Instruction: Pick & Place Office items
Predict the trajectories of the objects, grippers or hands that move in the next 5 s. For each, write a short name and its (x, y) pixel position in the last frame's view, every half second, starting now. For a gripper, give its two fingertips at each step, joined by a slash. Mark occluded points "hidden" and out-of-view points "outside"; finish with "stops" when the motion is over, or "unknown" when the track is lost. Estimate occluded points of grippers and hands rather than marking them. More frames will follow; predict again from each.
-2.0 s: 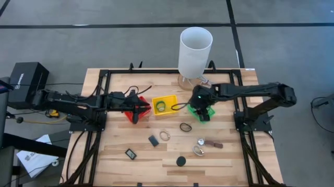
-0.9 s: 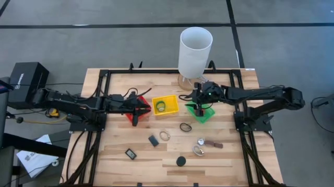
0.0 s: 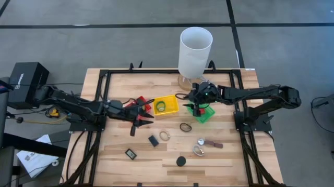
small jar with black lid: (181, 161) (181, 161) (181, 161) (181, 161) (180, 160) (171, 157) (166, 155) stops
robot's left gripper: (154, 117)/(154, 121) (155, 117)/(154, 121) (155, 117)/(154, 121) (155, 116)/(154, 120) (155, 116)/(154, 120) (155, 116)/(154, 121) (153, 125)/(152, 129) (162, 136)/(159, 141) (175, 148)/(171, 158) (174, 152)/(170, 162) (173, 152)/(169, 162)
robot's right gripper: (183, 105)/(183, 99) (182, 122)/(180, 116) (192, 154)/(186, 146) (194, 171)/(193, 171) (185, 170)/(185, 170) (173, 160)/(173, 160) (177, 154)/(177, 154) (192, 122)/(192, 122) (195, 111)/(195, 111) (192, 112)/(192, 112) (192, 112)/(192, 112)

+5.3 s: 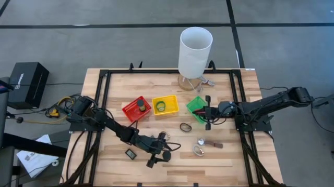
small jar with black lid: (166, 155) (167, 155) (167, 154) (165, 148) (153, 123) (137, 111) (132, 110) stops
robot's left gripper: (172, 151)/(168, 162) (171, 151)/(168, 161) (171, 152)/(168, 160) (171, 148)/(168, 157) (155, 115)/(156, 123) (137, 105)/(140, 111) (132, 105)/(135, 111) (131, 105)/(135, 112) (133, 105)/(137, 111) (138, 107)/(140, 115) (140, 111)/(140, 118)
robot's right gripper: (192, 112)/(192, 112) (192, 112)/(192, 112) (192, 112)/(192, 112) (192, 112)/(192, 112) (192, 112)/(192, 112) (192, 113)/(192, 113) (192, 112)/(192, 112) (192, 113)/(192, 112) (192, 114)/(192, 111) (192, 115)/(192, 111) (192, 126)/(191, 122)

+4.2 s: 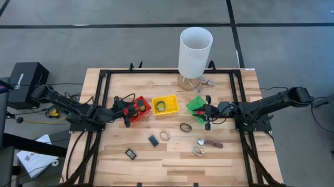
black wristband: (186, 127) (186, 127) (186, 127) (186, 127) hidden hidden (169, 102) (169, 105) (170, 106) hidden hidden
robot's left gripper: (135, 103)/(139, 110) (139, 110)/(139, 117) stops
robot's right gripper: (192, 114)/(192, 111) (192, 114)/(192, 111) (185, 128)/(184, 124) (186, 127)/(187, 122) (188, 127)/(189, 123) (185, 119)/(185, 119) (169, 100)/(169, 99) (168, 106)/(168, 104) (167, 105)/(167, 103) (169, 111)/(169, 108) (179, 117)/(179, 114)

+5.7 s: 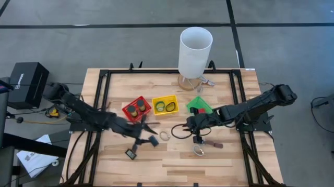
dark rectangular eraser: (153, 141) hidden hidden hidden hidden hidden (163, 135) (164, 135) (164, 135) stops
robot's left gripper: (158, 134)/(156, 141) (159, 141)/(155, 150) (157, 138)/(153, 147) (155, 139)/(153, 144) (159, 137)/(158, 143) (164, 133)/(163, 138) (165, 133)/(164, 138) (168, 134)/(167, 139) (168, 133)/(167, 139) (169, 132)/(168, 139) (170, 124)/(169, 134)
robot's right gripper: (183, 130)/(183, 127) (182, 129)/(182, 127) (181, 128)/(181, 125) (182, 131)/(180, 125) (181, 142)/(178, 136) (174, 135)/(173, 131) (168, 137)/(166, 134) (167, 137)/(166, 134) (166, 136)/(165, 134) (165, 135)/(165, 134) (178, 133)/(177, 131)

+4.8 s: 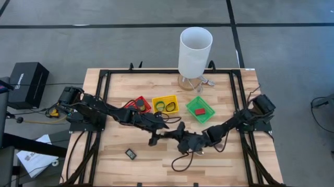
dark rectangular eraser: (166, 135) hidden hidden hidden hidden hidden hidden hidden hidden (194, 110) (194, 110)
robot's right gripper: (169, 135)/(169, 133) (199, 116)/(199, 114) (202, 113)/(202, 111) (202, 112)/(203, 110) (198, 113)/(199, 107) (195, 124)/(194, 117) (197, 115)/(197, 109) (200, 106)/(201, 101) (200, 108)/(201, 103) (199, 114)/(201, 108) (192, 123)/(193, 117)

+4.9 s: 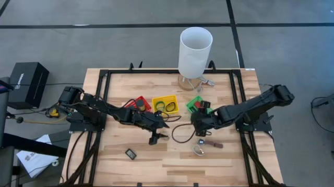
gold bracelet watch: (165, 136) (165, 136) (165, 136) (165, 136) (165, 136) (166, 134) (166, 116) (167, 105) (170, 108) stops
robot's left gripper: (169, 129)/(168, 137) (163, 138)/(162, 145) (164, 138)/(163, 143) (165, 138)/(165, 138) (164, 137)/(163, 141) (164, 139)/(164, 139) (169, 116)/(169, 116) (168, 104)/(168, 105) (167, 102)/(168, 105) (168, 110)/(169, 113) (157, 144)/(155, 150)
robot's right gripper: (194, 120)/(195, 114) (191, 126)/(191, 120) (191, 126)/(191, 120) (191, 126)/(191, 120) (191, 126)/(191, 120) (191, 126)/(191, 120) (191, 126)/(191, 120) (188, 123)/(189, 117) (188, 121)/(188, 115) (185, 127)/(185, 121) (184, 128)/(185, 122)

